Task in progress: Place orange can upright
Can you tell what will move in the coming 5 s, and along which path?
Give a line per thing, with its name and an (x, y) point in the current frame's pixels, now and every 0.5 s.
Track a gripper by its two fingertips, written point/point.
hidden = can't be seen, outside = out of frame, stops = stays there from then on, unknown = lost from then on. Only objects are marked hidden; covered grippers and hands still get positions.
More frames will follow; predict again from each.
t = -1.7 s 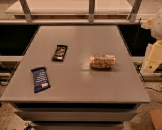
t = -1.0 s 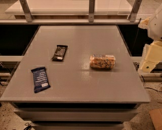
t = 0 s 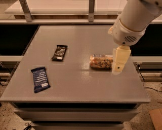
orange can: (103, 62) (103, 62) (103, 62) (103, 62) (103, 62) (103, 61) (103, 60) (103, 58) (101, 55) (99, 52) (94, 51)
robot gripper: (116, 73)/(115, 51) (109, 74)/(108, 54) (105, 75)/(104, 55) (102, 75)/(101, 55) (100, 75)/(100, 55) (98, 71)/(98, 56) (98, 68)/(98, 55) (97, 65)/(98, 53) (95, 62)/(96, 49) (93, 58)/(95, 45) (88, 57)/(91, 44)

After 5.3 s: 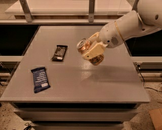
orange can: (90, 52) (85, 53) (81, 54) (79, 54) (77, 55) (75, 55) (75, 56) (74, 57) stops
robot gripper: (84, 58)/(87, 43) (78, 58)/(81, 44) (74, 58)/(78, 45) (73, 58)/(76, 45) (71, 58)/(74, 46) (70, 59)/(73, 46) (69, 59)/(73, 47) (68, 60)/(72, 48) stops

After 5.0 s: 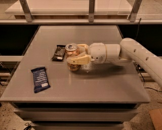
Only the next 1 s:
robot gripper: (68, 61)/(71, 49) (70, 62)/(72, 47) (76, 71)/(74, 41)

